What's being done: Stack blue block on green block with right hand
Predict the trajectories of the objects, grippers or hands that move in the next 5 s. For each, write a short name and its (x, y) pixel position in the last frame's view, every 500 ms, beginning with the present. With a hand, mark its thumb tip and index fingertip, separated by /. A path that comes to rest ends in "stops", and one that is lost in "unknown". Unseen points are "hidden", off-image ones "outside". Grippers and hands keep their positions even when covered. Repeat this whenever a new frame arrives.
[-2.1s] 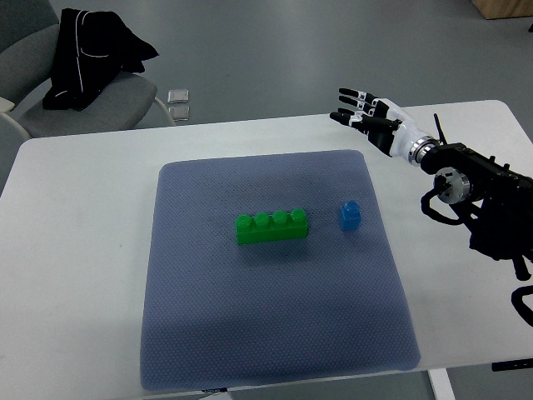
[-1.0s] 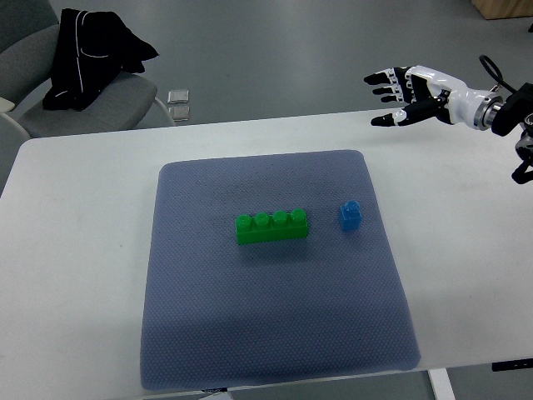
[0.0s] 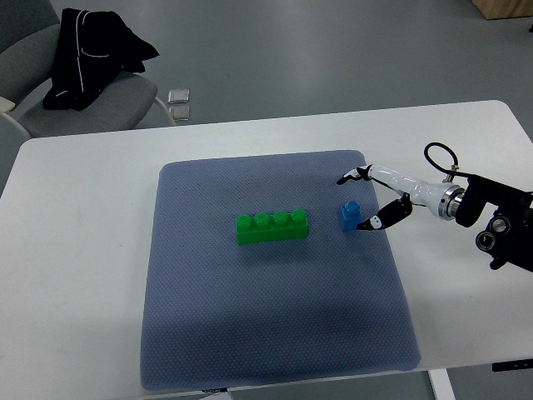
small blue block: (350, 216) (350, 216) (349, 215) (332, 206) (308, 195) (283, 183) (276, 196) (278, 205) (278, 209) (281, 212) (284, 212)
white and black robot hand: (358, 227)/(338, 183) (355, 223)/(337, 185) (351, 222)/(334, 189) (333, 213)/(316, 184) (308, 203)/(289, 174) (282, 193)/(263, 163) (274, 205)/(255, 177) (276, 214)/(256, 187) (277, 218)/(257, 191) (279, 221)/(259, 194) (282, 220)/(263, 194)

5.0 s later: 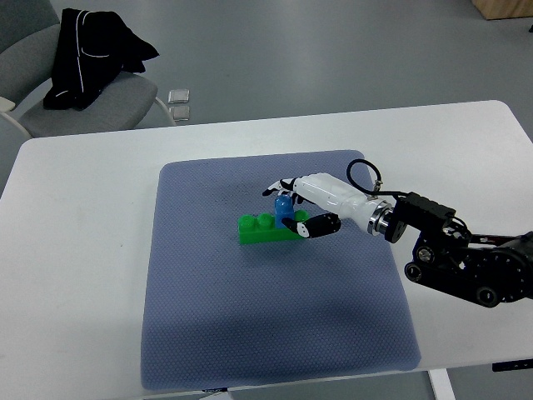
white and black robot hand: (282, 220)/(263, 194) (277, 224)/(257, 198) (286, 224)/(262, 190) (296, 224)/(268, 183) (303, 227)/(272, 182) (305, 235)/(273, 190) (306, 243)/(274, 198) (307, 248)/(274, 204) (311, 226)/(285, 186) (317, 179)/(309, 148) (323, 132)/(332, 110)

